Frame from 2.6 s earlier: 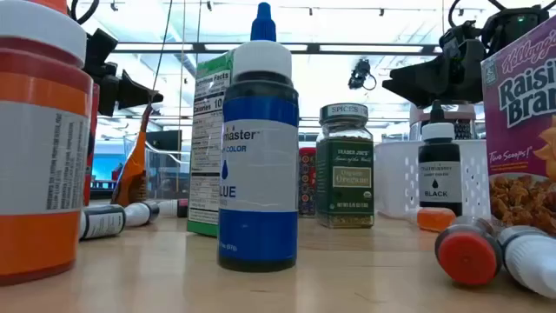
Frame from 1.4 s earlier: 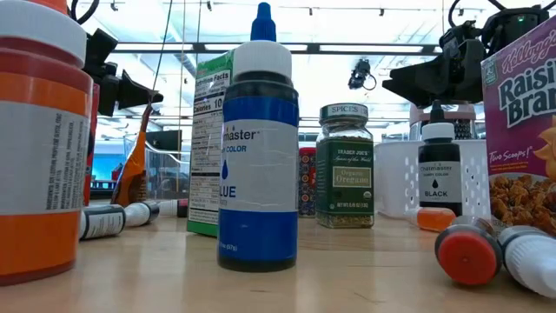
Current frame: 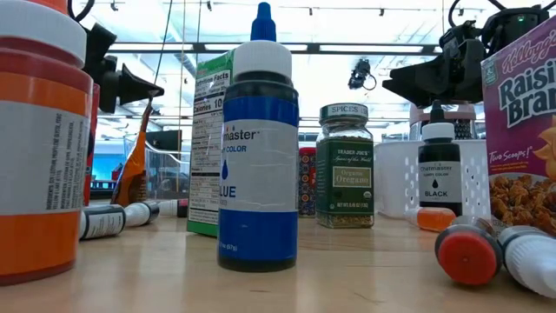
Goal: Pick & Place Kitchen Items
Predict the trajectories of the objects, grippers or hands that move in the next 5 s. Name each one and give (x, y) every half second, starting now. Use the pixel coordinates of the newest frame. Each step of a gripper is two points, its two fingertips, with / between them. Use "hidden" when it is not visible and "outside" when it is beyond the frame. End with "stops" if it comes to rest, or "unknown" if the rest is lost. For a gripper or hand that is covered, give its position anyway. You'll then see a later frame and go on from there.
orange taco seasoning packet: (133, 163) (133, 163) (133, 163) (133, 163) (133, 163) (133, 163) (133, 163) (133, 163) (133, 163) (154, 152) (176, 140)
robot's left gripper: (163, 90)/(163, 90) (163, 90)/(163, 90) (163, 83)/(163, 83) (165, 66)/(165, 66) (159, 40)/(153, 34) (153, 8)/outside (160, 32)/(145, 20) (162, 56)/(143, 44) (169, 75)/(146, 64) (165, 117)/(141, 108) (155, 114)/(154, 114)
robot's right gripper: (388, 75)/(381, 84) (388, 75)/(381, 84) (388, 75)/(381, 85) (388, 75)/(381, 85) (385, 78)/(381, 86) (384, 76)/(381, 89) (385, 70)/(381, 83) (404, 3)/(399, 22) (325, 47)/(326, 63) (317, 51)/(320, 66) (317, 51)/(320, 66)

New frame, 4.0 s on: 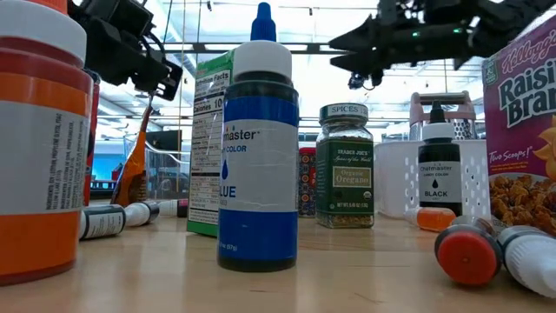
orange taco seasoning packet: (133, 163) (154, 152) (176, 140) (192, 132) (186, 142) (181, 151) (180, 158) (179, 166) (178, 171) stops
robot's left gripper: (169, 75)/(146, 64) (165, 117)/(141, 108) (155, 114)/(154, 114) (200, 86)/(200, 86) (194, 84)/(194, 84) (182, 130)/(182, 130) (175, 154)/(176, 156) (170, 142)/(173, 148) (172, 111)/(177, 117) (186, 83)/(188, 84) (186, 82)/(187, 82)
robot's right gripper: (325, 47)/(326, 63) (317, 51)/(320, 66) (317, 51)/(320, 66) (317, 51)/(320, 66) (317, 50)/(320, 66) (317, 50)/(320, 65) (317, 50)/(320, 65) (318, 46)/(319, 63) (318, 17)/(314, 37) (272, 46)/(266, 66) (252, 72)/(242, 93)

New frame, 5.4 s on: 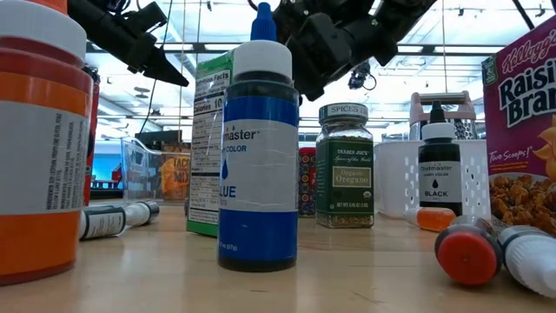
robot's right gripper: (249, 98)/(241, 115) (254, 115)/(247, 130) (259, 124)/(253, 135) (248, 108)/(241, 118) (222, 47)/(219, 57) (235, 100)/(239, 106) (240, 141)/(246, 145) (243, 144)/(249, 147) (239, 131)/(245, 135) (249, 81)/(246, 88) (316, 78)/(297, 99)

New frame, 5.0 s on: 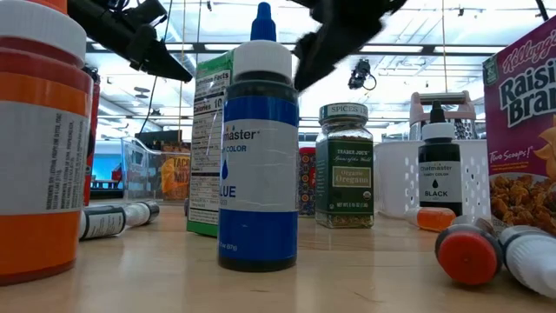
oregano jar with green label: (345, 166) (343, 166) (341, 166) (276, 115) hidden hidden hidden hidden hidden hidden hidden
robot's right gripper: (316, 78)/(297, 99) (345, 110)/(319, 133) (345, 125)/(323, 139) (276, 87)/(265, 96) (241, 72)/(242, 74) (255, 125)/(256, 127) (253, 144)/(255, 146) (249, 153)/(251, 154) (246, 145)/(248, 146) (251, 100)/(249, 104) (294, 113)/(291, 120)

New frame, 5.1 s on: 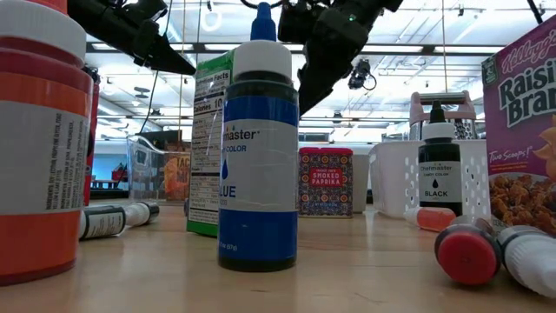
red smoked paprika tin: (326, 183) (326, 183) (325, 177) (327, 179) (327, 183) (320, 170) (280, 106) hidden hidden hidden hidden
robot's right gripper: (296, 110)/(293, 119) (300, 116)/(299, 127) (321, 160)/(318, 161) (315, 156)/(311, 159) (319, 157)/(315, 161) (319, 165)/(315, 169) (272, 95)/(269, 102) (234, 50)/(232, 54) (244, 107)/(241, 109) (248, 118)/(245, 117) (256, 126)/(253, 126)

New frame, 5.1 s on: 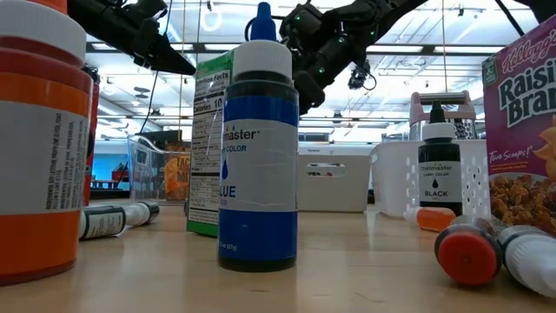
robot's left gripper: (193, 71)/(194, 69) (193, 71)/(194, 69) (193, 70)/(195, 68) (193, 70)/(195, 69) (193, 71)/(194, 70) (193, 71)/(194, 70) (196, 67)/(196, 64) (195, 46)/(187, 38) (197, 40)/(190, 32) (195, 47)/(187, 39) (201, 36)/(194, 21)
robot's right gripper: (260, 129)/(256, 129) (260, 139)/(257, 138) (257, 116)/(251, 118) (249, 152)/(243, 153) (251, 157)/(247, 156) (247, 150)/(243, 149) (248, 80)/(246, 89) (288, 50)/(279, 66) (336, 32)/(319, 50) (324, 36)/(321, 55) (335, 40)/(327, 57)

